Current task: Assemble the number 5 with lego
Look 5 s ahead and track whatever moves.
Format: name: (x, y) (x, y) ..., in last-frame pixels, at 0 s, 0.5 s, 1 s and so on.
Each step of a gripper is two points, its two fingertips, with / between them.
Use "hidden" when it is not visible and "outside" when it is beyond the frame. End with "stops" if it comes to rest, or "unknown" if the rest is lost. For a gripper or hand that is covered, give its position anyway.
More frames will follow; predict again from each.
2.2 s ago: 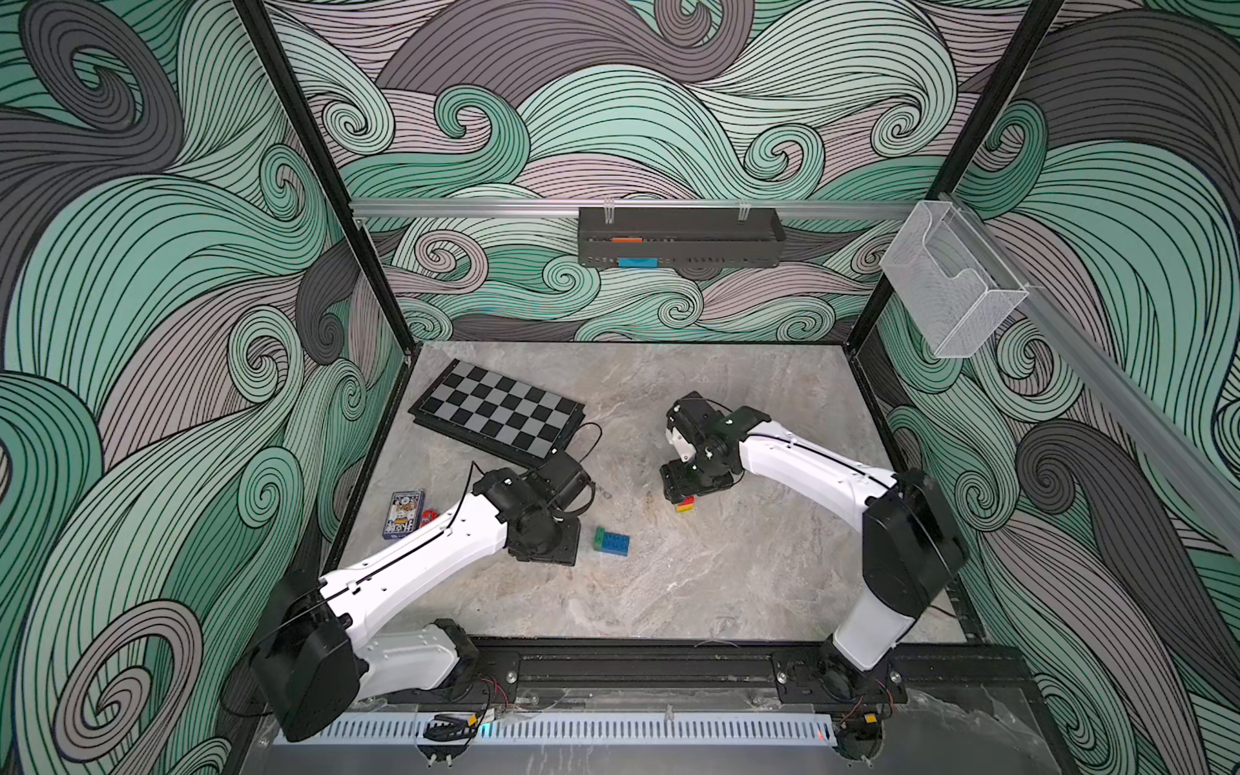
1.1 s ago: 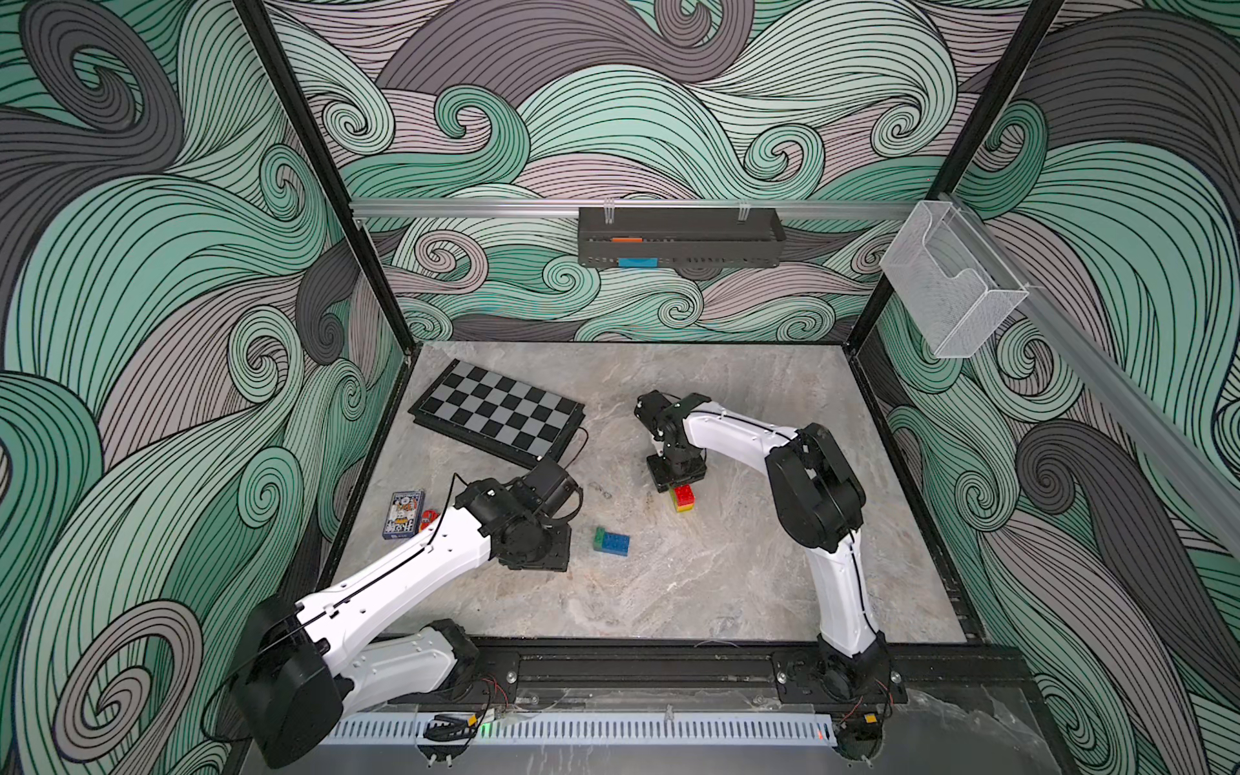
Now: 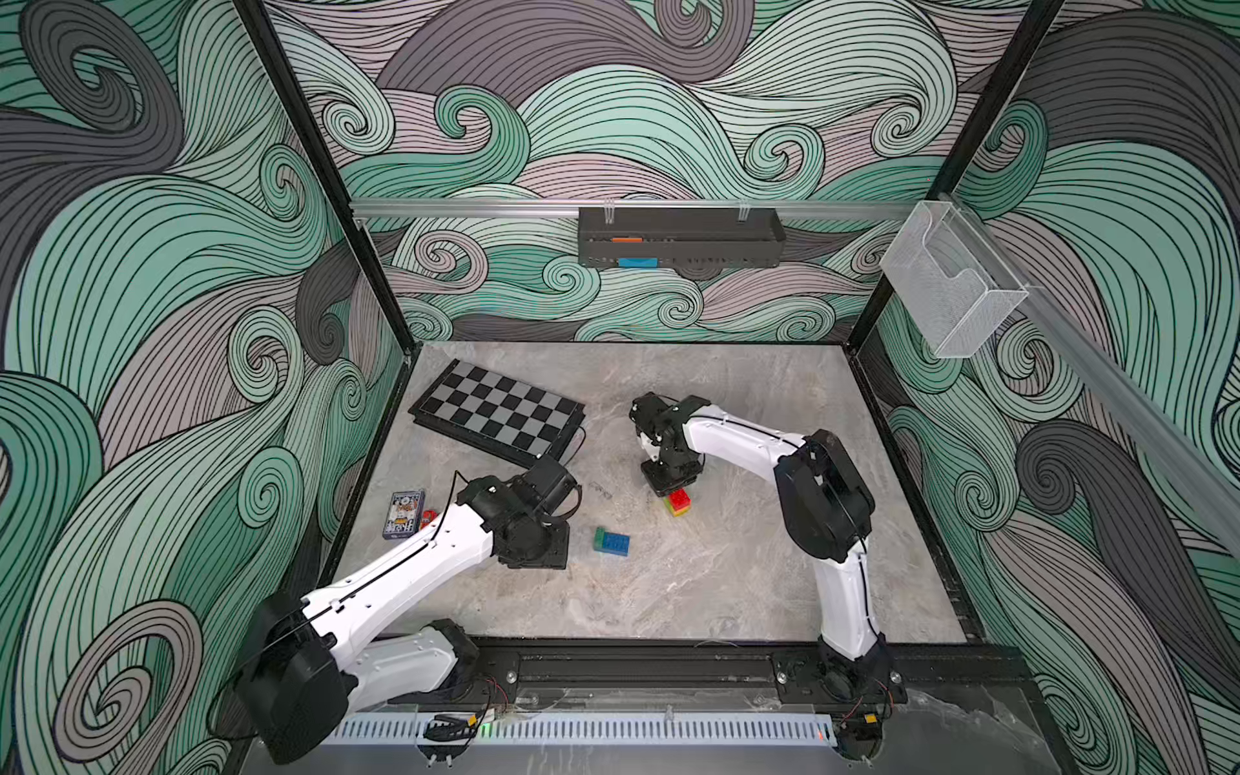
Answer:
red lego brick: (676, 496) (645, 515) (624, 529) stops
lime and yellow lego piece: (674, 504) (639, 525) (620, 541) stops
robot's right gripper: (659, 494)/(673, 487) (622, 517)/(631, 504) (599, 539)/(604, 523) stops

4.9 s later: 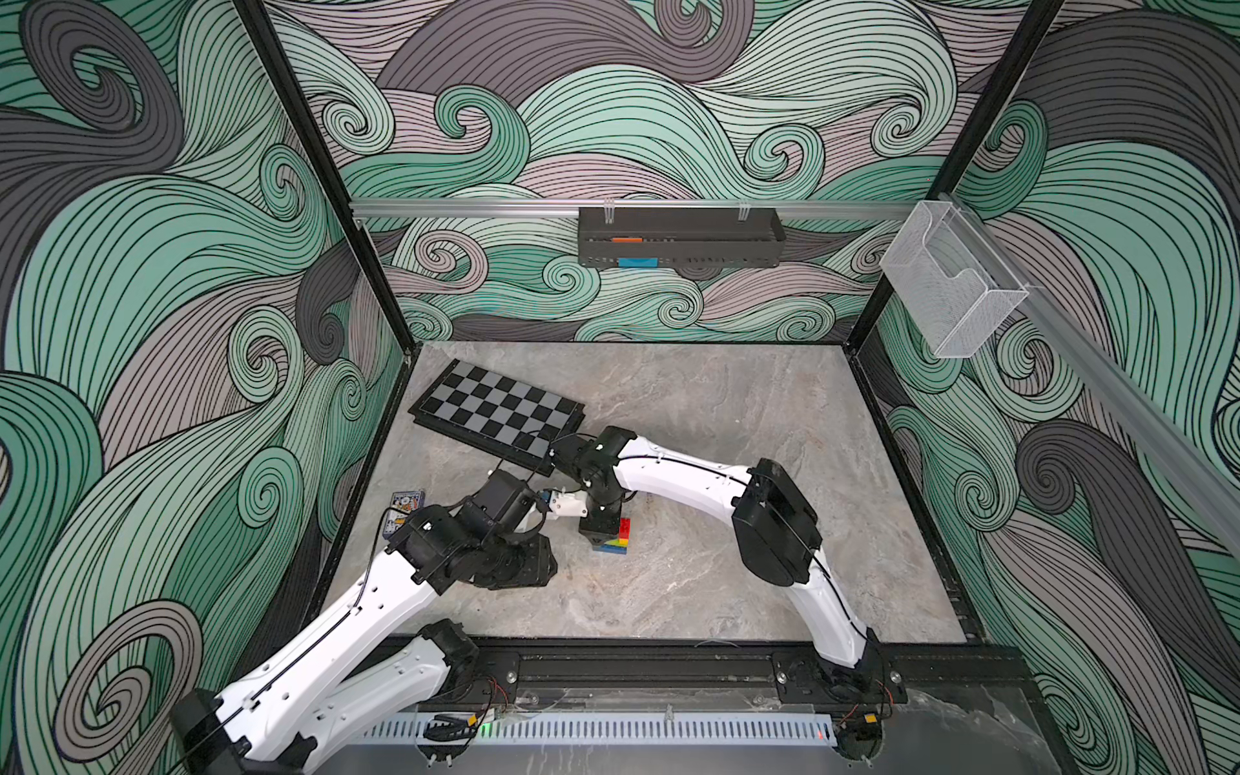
robot's right gripper: (599, 545)/(601, 530) (600, 541)/(603, 525) (600, 539)/(603, 524) (600, 543)/(603, 528) (600, 542)/(603, 526) (603, 537)/(606, 521) (605, 535)/(609, 520) (619, 541)/(625, 518) (613, 527)/(621, 499) (618, 511)/(629, 483) (637, 522)/(653, 498)

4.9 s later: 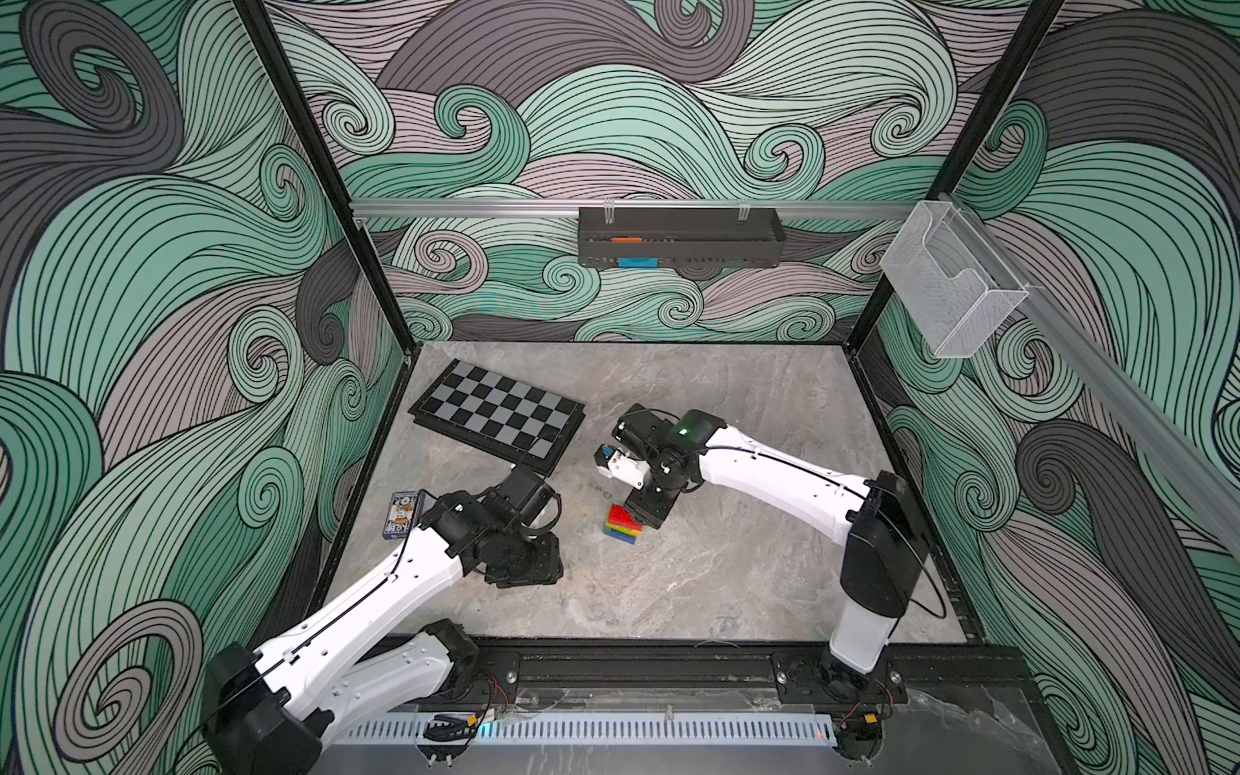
red lego brick: (626, 519) (624, 517) (622, 517) (622, 517) (622, 515) (625, 501) (655, 493) hidden hidden (678, 512) (678, 512)
robot's left gripper: (533, 576)/(562, 573) (546, 560)/(574, 557) (547, 553)/(575, 549) (548, 552)/(575, 547) (551, 548)/(578, 543) (555, 543)/(582, 537) (552, 545)/(580, 538) (554, 543)/(582, 535) (550, 542)/(578, 534) (545, 545)/(573, 536) (540, 544)/(569, 536)
robot's right gripper: (637, 522)/(652, 496) (625, 527)/(641, 503) (626, 537)/(641, 512) (629, 535)/(641, 516) (630, 533)/(638, 519) (627, 523)/(635, 510) (660, 502)/(671, 492) (676, 520)/(692, 509) (652, 518)/(673, 499) (617, 536)/(635, 513) (614, 533)/(625, 517)

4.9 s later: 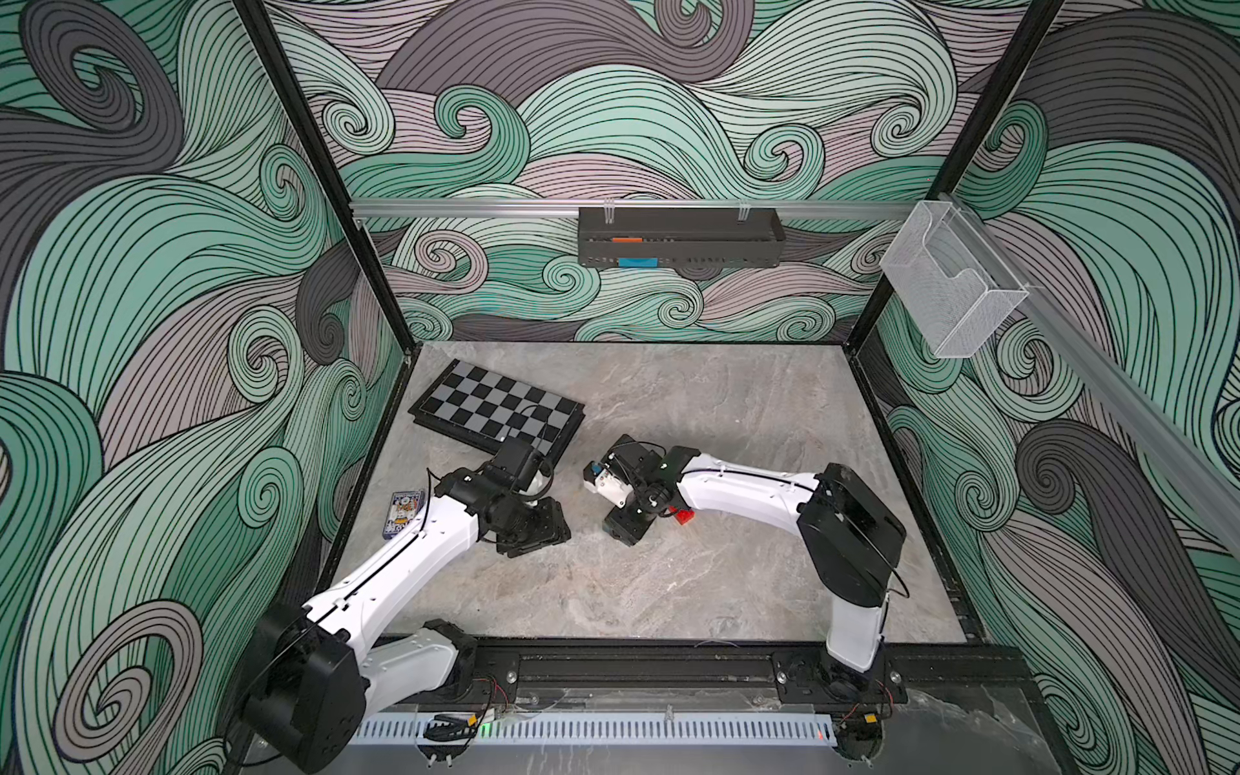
lime and yellow lego piece: hidden (624, 523) (661, 515) (658, 518) (656, 520) (655, 521) (655, 521) (655, 521) (655, 521) (655, 521) hidden
robot's right gripper: (613, 535)/(627, 516) (620, 524)/(629, 513) (651, 516)/(662, 507) (646, 520)/(664, 506) (674, 511)/(694, 498) (680, 519)/(692, 511) (674, 514)/(687, 507) (660, 525)/(673, 518) stops

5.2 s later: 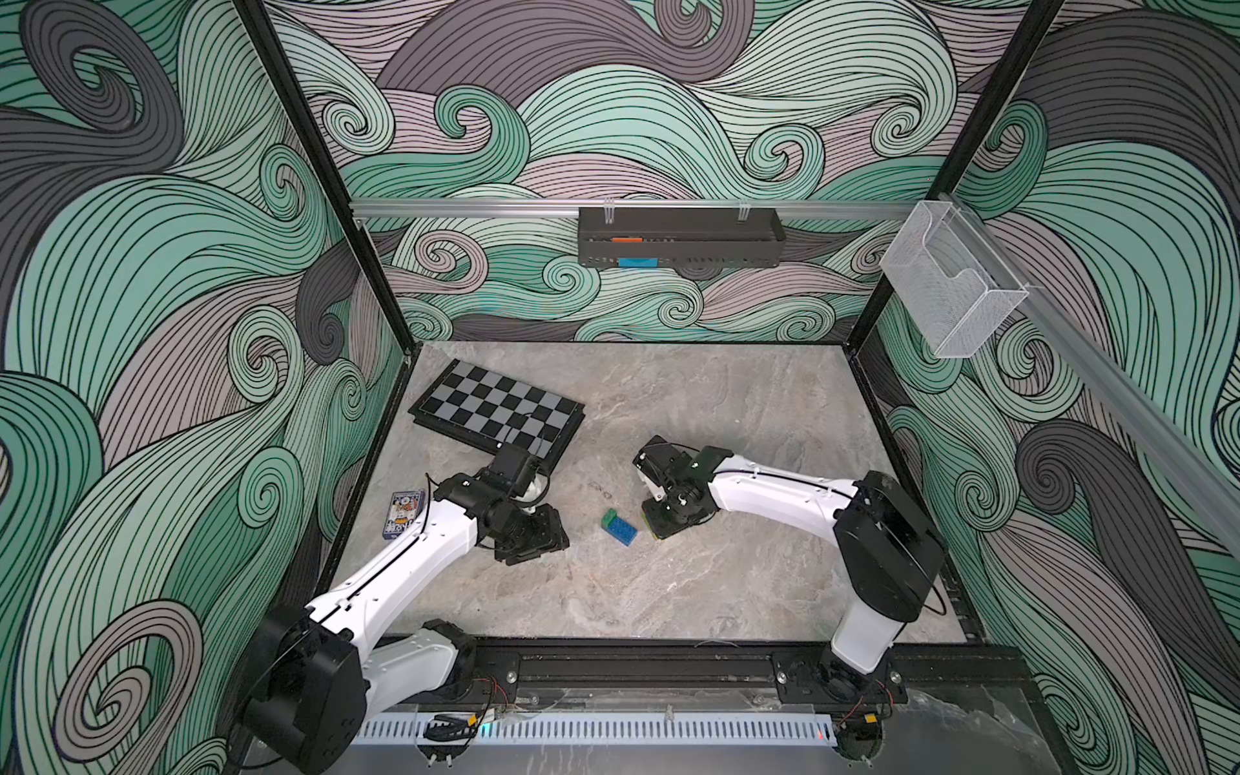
red lego brick: hidden (657, 512) (659, 512) (661, 512) (663, 512) (666, 515) (668, 520) (668, 521) (673, 520) (682, 520) (686, 527)
lime and yellow lego piece: hidden hidden (659, 521) (661, 521) (663, 521) (666, 525) (668, 528) (668, 529) (672, 527) (677, 526) (680, 534)
robot's left gripper: (540, 553)/(567, 544) (540, 553)/(567, 544) (540, 553)/(567, 544) (540, 553)/(567, 544) (540, 553)/(567, 544) (540, 553)/(567, 544) (540, 553)/(568, 544) (540, 553)/(568, 544) (546, 555)/(573, 546) (564, 528)/(589, 519) (583, 527)/(607, 521)
robot's right gripper: (657, 528)/(671, 522) (657, 526)/(674, 519) (663, 525)/(684, 516) (671, 518)/(691, 510) (672, 520)/(692, 513) (669, 516)/(695, 506) (652, 523)/(678, 512) (656, 524)/(670, 517) (657, 521)/(671, 515) (668, 523)/(682, 515) (667, 529)/(681, 521)

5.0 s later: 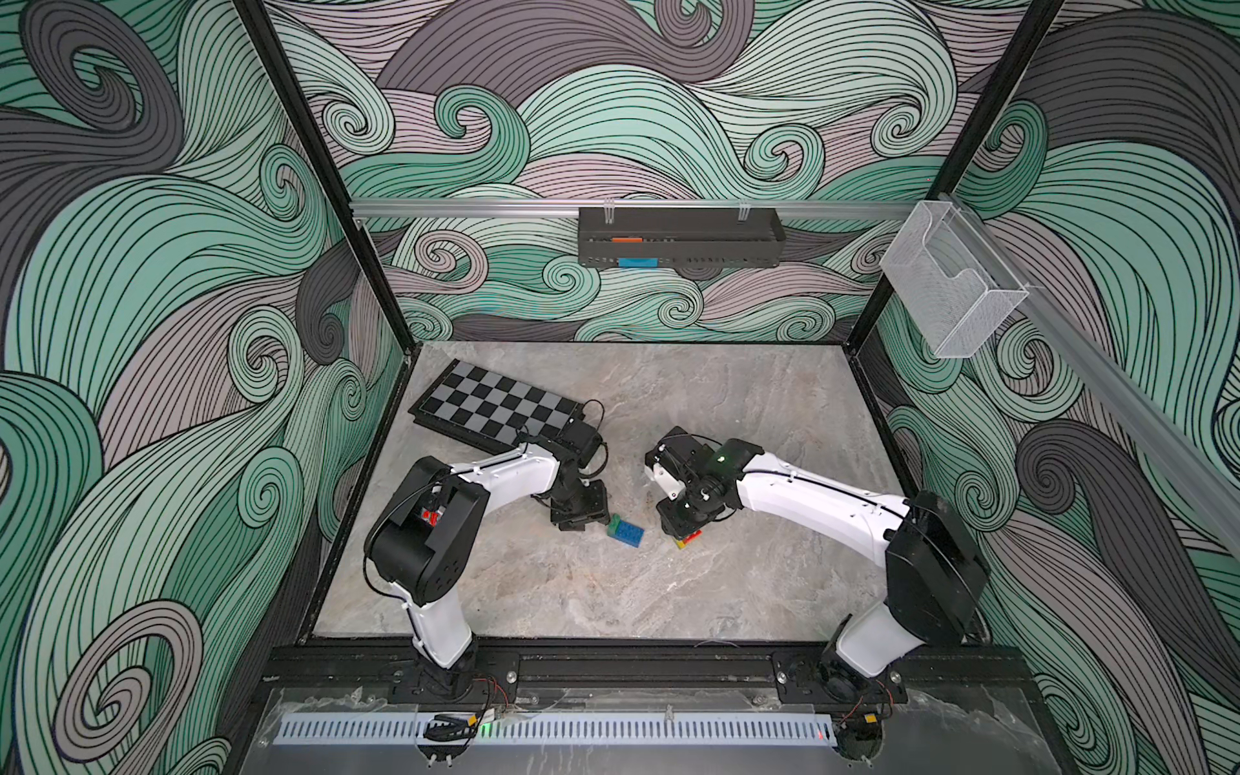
red lego brick: (686, 527) hidden hidden hidden hidden (637, 517) stops
lime and yellow lego piece: (680, 535) (654, 529) (641, 533) (636, 537) (634, 532) stops
robot's left gripper: (585, 528)/(609, 523) (567, 536)/(593, 530) (539, 540)/(566, 532) stops
robot's right gripper: (666, 529)/(680, 521) (640, 528)/(649, 516) (628, 535)/(633, 520) (628, 538)/(632, 522) (628, 534)/(632, 518) (624, 524)/(631, 510) stops

